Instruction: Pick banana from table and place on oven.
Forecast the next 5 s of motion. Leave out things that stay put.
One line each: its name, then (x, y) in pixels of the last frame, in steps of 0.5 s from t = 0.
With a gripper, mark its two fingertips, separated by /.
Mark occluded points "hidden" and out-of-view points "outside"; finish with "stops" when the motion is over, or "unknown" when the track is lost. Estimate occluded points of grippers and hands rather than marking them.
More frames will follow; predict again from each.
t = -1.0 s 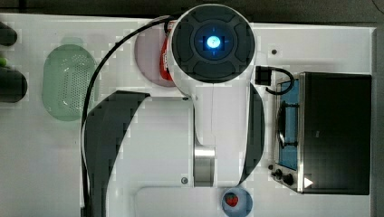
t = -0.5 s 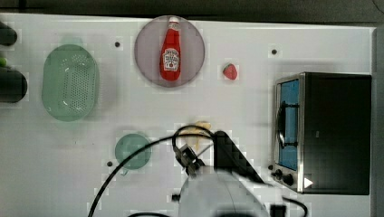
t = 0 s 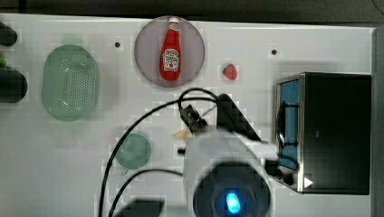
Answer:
peeled toy banana: (195, 134) (195, 134) (195, 134) hidden hidden hidden hidden (264, 107) (343, 119) hidden hidden
gripper: (218, 151)/(195, 119) (211, 151)/(196, 127) (205, 143)/(189, 122) (198, 148)/(183, 129) (193, 139)/(185, 128) (194, 129)/(188, 121) (197, 112)/(189, 101) (269, 119)/(261, 103) (358, 145)/(349, 132) (347, 159)/(329, 142) (350, 133)/(323, 111)

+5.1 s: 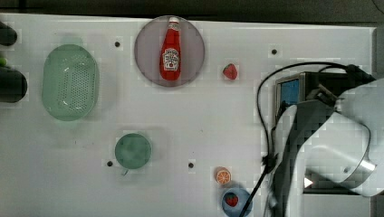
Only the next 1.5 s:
gripper: (346, 127)/(316, 105) (278, 122)/(250, 90) (205, 141)/(180, 104) (230, 161)/(209, 121)

